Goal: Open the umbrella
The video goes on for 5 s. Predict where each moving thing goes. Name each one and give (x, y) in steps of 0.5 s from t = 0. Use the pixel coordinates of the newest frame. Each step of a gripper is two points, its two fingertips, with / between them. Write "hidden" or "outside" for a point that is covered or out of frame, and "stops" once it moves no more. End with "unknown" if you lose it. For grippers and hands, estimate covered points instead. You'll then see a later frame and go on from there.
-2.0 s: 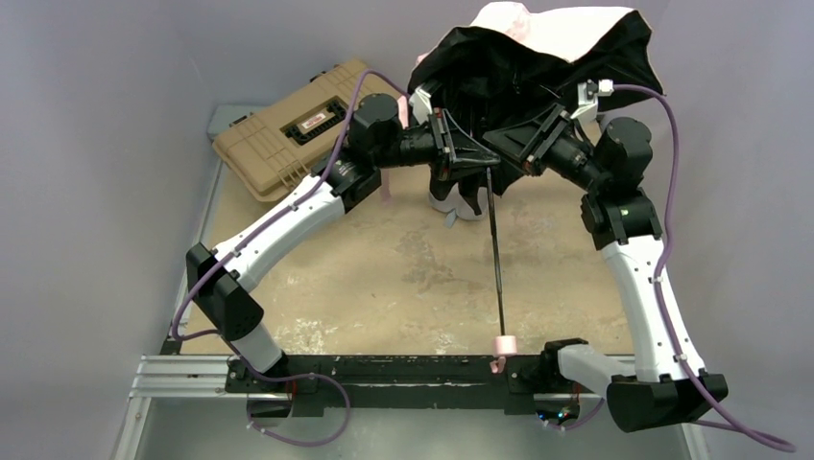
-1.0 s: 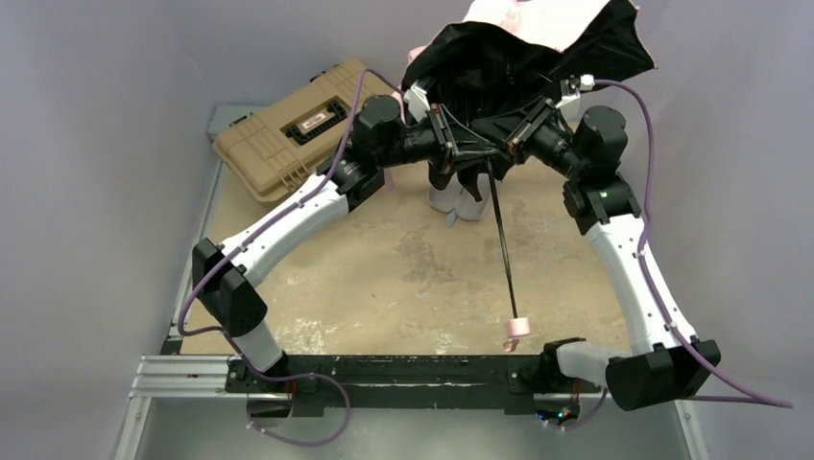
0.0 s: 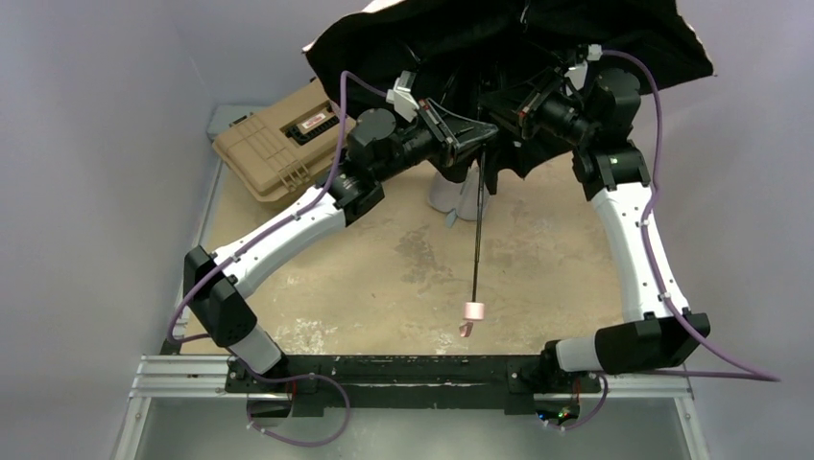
pink umbrella with black lining: (506, 69) (500, 61) (469, 119) (491, 107) (501, 101) (503, 95) (497, 87) (498, 89) (501, 89) (505, 87) (514, 83)
robot's left gripper: (499, 140)/(500, 138) (499, 133)/(500, 131) (523, 211)/(525, 210) (511, 210)/(512, 208) (499, 192)/(500, 190) (500, 183)/(501, 182) (496, 171)/(497, 169) (496, 171)/(497, 170) (498, 171)/(500, 169) (496, 174)/(498, 172) (485, 169)/(486, 168)
robot's right gripper: (485, 93)/(486, 97) (489, 77)/(489, 81) outside (556, 67)/(560, 88) (511, 124)/(518, 139) (488, 142)/(493, 153) (500, 128)/(504, 138) (485, 132)/(490, 142) (474, 130)/(476, 135) (470, 115)/(471, 120) (479, 96)/(479, 101)

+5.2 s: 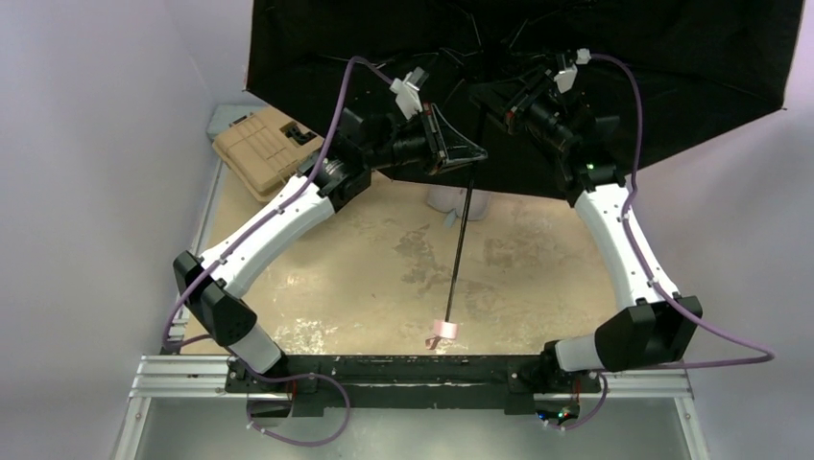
pink umbrella with black lining: (516, 81) (599, 64) (650, 63) (646, 83) (613, 75) (573, 62) (540, 54) (536, 58) (533, 59) (527, 53) (547, 63)
robot's left gripper: (485, 164)/(486, 163) (482, 185)/(483, 185) (473, 254)/(486, 252) (429, 179)/(448, 178) (419, 178)/(418, 179) (388, 148)/(400, 160) (437, 174)/(461, 176) (412, 175)/(443, 176) (438, 183)/(461, 189) (489, 245)/(492, 246) (504, 226)/(505, 226)
robot's right gripper: (478, 85)/(478, 90) outside/(516, 7) outside outside (563, 2)/(563, 9) (519, 18)/(520, 24) (482, 16)/(483, 23) (477, 20)/(478, 26) (475, 21)/(475, 27) (476, 16)/(476, 22) (470, 46)/(472, 58)

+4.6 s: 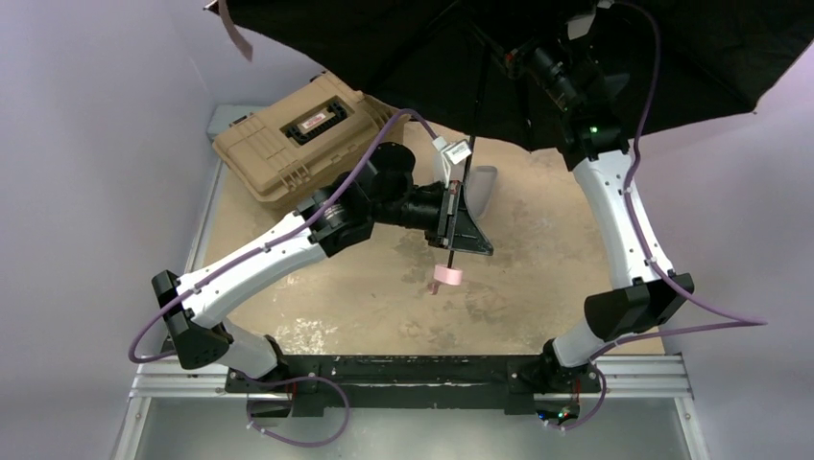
pink umbrella with black lining: (524, 53) (553, 66) (560, 50) (560, 28) (563, 19) (566, 28) (556, 20) (556, 27) (558, 38) (547, 69) (528, 124)
robot's left gripper: (492, 249)/(492, 249) (507, 223)/(508, 222) (512, 226)/(513, 226) (496, 228)/(497, 228) (508, 219)/(509, 219) (523, 238)/(524, 238) (515, 232)/(518, 233) (481, 246)/(516, 254) (430, 224)/(468, 232) (343, 215)/(385, 220) (235, 214)/(288, 214)
robot's right gripper: (475, 19)/(476, 25) (475, 48)/(476, 56) (521, 11)/(519, 18) outside outside outside outside outside (533, 3)/(532, 5) (526, 22)/(527, 23) (510, 94)/(513, 95)

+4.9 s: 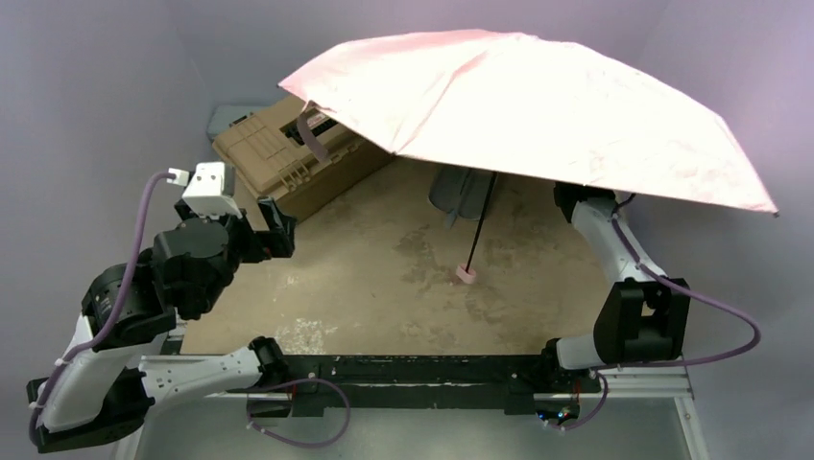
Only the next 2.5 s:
pink umbrella with black lining: (529, 122) (523, 137) (517, 152) (512, 166) (512, 176) (511, 182)
robot's left gripper: (244, 216)/(295, 217) (202, 195)/(260, 195) (207, 194)/(265, 195) (209, 200)/(265, 201) (216, 200)/(271, 202) (223, 203)/(277, 205)
robot's right gripper: (513, 85)/(515, 86) (508, 118)/(512, 118) (506, 118)/(509, 118) (506, 119)/(509, 118) (507, 127)/(510, 127) (509, 134)/(512, 134)

